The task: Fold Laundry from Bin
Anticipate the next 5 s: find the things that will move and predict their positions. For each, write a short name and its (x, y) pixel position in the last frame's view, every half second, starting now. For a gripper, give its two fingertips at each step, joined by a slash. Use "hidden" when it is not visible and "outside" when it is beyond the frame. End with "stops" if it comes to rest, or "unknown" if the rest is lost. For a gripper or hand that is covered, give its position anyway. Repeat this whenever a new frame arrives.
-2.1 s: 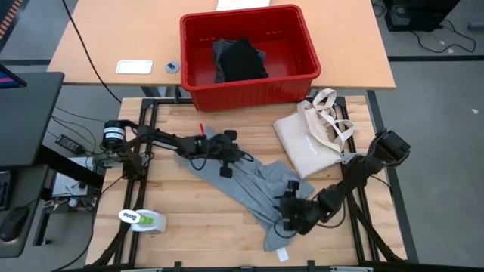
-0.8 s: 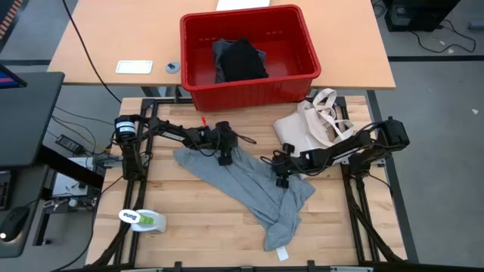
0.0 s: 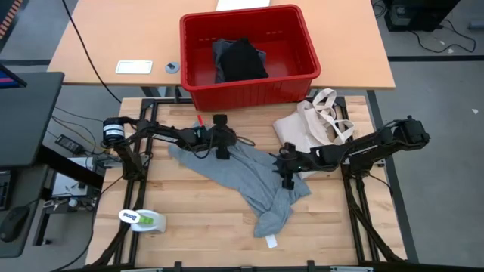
gray pants: (244, 175) (244, 175) (244, 175) (244, 175) (244, 174) (244, 174) (244, 173) (243, 171) (240, 165) stops
robot's left gripper: (232, 133)/(233, 133) (221, 141)/(221, 141) (221, 137)/(221, 137) (225, 139)/(225, 140) (223, 138)/(221, 143) (222, 140)/(222, 141) (220, 137)/(220, 138) (223, 122)/(223, 122) (221, 109)/(221, 112) (220, 111)/(220, 121) (232, 161)/(231, 173)
robot's right gripper: (272, 171)/(273, 165) (272, 174)/(272, 168) (272, 172)/(272, 166) (270, 172)/(271, 165) (269, 172)/(270, 165) (269, 171)/(270, 165) (269, 169)/(270, 163) (270, 166)/(272, 160) (272, 168)/(274, 162) (272, 176)/(273, 170) (273, 211)/(273, 204)

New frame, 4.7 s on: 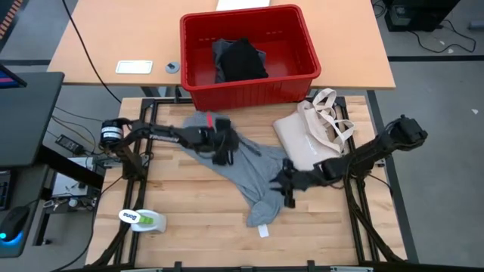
gray pants: (240, 162) (240, 162) (240, 162) (240, 161) (242, 162) (243, 162) (243, 162) (243, 163) (244, 170) (245, 180) (245, 182)
robot's left gripper: (231, 135)/(230, 146) (229, 171)/(228, 182) (227, 170)/(226, 182) (219, 144)/(220, 154) (220, 146)/(220, 156) (221, 150)/(220, 160) (220, 153)/(219, 164) (219, 153)/(219, 163) (219, 153)/(218, 163) (219, 153)/(217, 164) (213, 154)/(212, 165)
robot's right gripper: (269, 190)/(269, 183) (280, 210)/(280, 203) (281, 203)/(282, 197) (287, 207)/(287, 206) (312, 216)/(312, 215) (283, 240)/(283, 233) (261, 236)/(260, 230) (262, 228)/(261, 220) (275, 246)/(275, 246) (296, 251)/(295, 247) (314, 232)/(314, 226)

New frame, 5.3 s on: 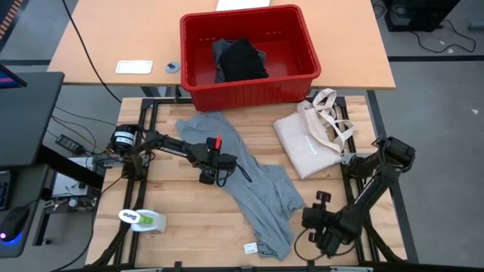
robot's left gripper: (214, 156)/(212, 166) (212, 154)/(211, 165) (212, 154)/(211, 165) (212, 154)/(210, 165) (213, 155)/(212, 165) (213, 155)/(212, 166) (213, 158)/(212, 168) (214, 154)/(213, 165) (211, 154)/(209, 166) (207, 143)/(207, 156) (196, 145)/(204, 154)
robot's right gripper: (306, 214)/(307, 209) (302, 206)/(303, 202) (324, 195)/(324, 195) (333, 197)/(334, 190) (309, 200)/(312, 193) (312, 200)/(312, 199) (324, 179)/(324, 179) (329, 190)/(331, 186) (304, 200)/(308, 193) (283, 222)/(284, 214) (281, 205)/(283, 197)

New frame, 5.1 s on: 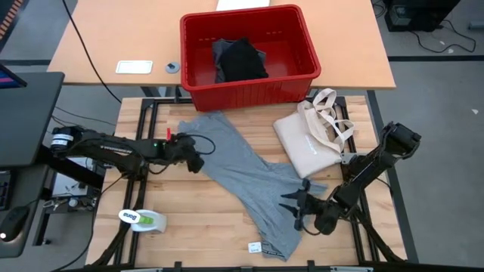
gray pants: (254, 184) (254, 184) (254, 184) (255, 184) (256, 185) (260, 189) (260, 192) (258, 194) (257, 196) (256, 195) (253, 187)
robot's left gripper: (191, 147)/(200, 154) (175, 139)/(186, 144) (179, 132)/(189, 134) (184, 128)/(191, 130) (207, 145)/(207, 146) (210, 158)/(210, 158) (210, 164)/(210, 165) (203, 178)/(203, 179) (202, 181)/(202, 182) (201, 179)/(201, 180) (191, 142)/(191, 143)
robot's right gripper: (279, 202)/(280, 195) (267, 184)/(268, 177) (274, 172)/(274, 165) (274, 173)/(274, 165) (266, 171)/(266, 163) (235, 155)/(234, 148) (218, 142)/(219, 133) (213, 144)/(215, 136) (210, 153)/(211, 145) (212, 150)/(212, 149) (211, 134)/(211, 133)

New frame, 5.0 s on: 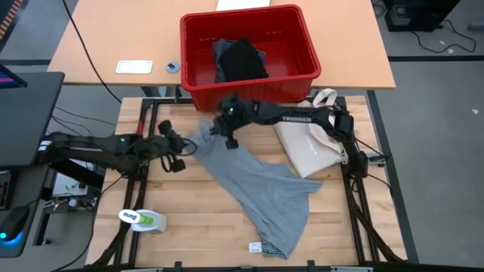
gray pants: (253, 187) (234, 159) (243, 167) (251, 175) (254, 179) (256, 180) (256, 180) (256, 179) (254, 175) (256, 179) (256, 180)
robot's left gripper: (191, 142)/(191, 143) (172, 117)/(172, 117) (210, 140)/(210, 141) (231, 161)/(231, 161) (234, 179)/(234, 180) (238, 196)/(236, 202) (237, 190)/(233, 204) (230, 151)/(231, 160) (229, 144)/(232, 150) (228, 147)/(231, 154) (227, 177)/(226, 185)
robot's right gripper: (211, 134)/(211, 133) (201, 114)/(201, 114) (235, 116)/(235, 115) (256, 137)/(256, 136) (270, 167)/(269, 166) (281, 194)/(277, 187) (268, 181)/(266, 172) (259, 163)/(258, 155) (268, 193)/(266, 186) (274, 206)/(272, 198) (260, 176)/(260, 169)

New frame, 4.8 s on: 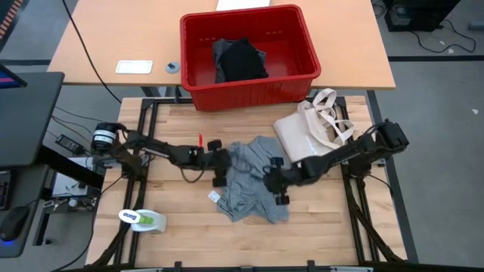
robot's left gripper: (229, 161)/(230, 169) (239, 177)/(237, 185) (244, 153)/(244, 161) (250, 160)/(249, 168) (250, 157)/(249, 165) (249, 155)/(249, 163) (244, 145)/(243, 152) (237, 145)/(236, 152) (241, 147)/(236, 151) (245, 146)/(240, 149) (242, 137)/(242, 137)
robot's right gripper: (267, 188)/(266, 180) (258, 162)/(259, 155) (256, 156)/(258, 149) (250, 171)/(249, 162) (249, 169)/(248, 161) (247, 160)/(248, 152) (267, 151)/(268, 143) (264, 152)/(266, 145) (265, 158)/(266, 150) (265, 161)/(266, 153) (267, 166)/(267, 159)

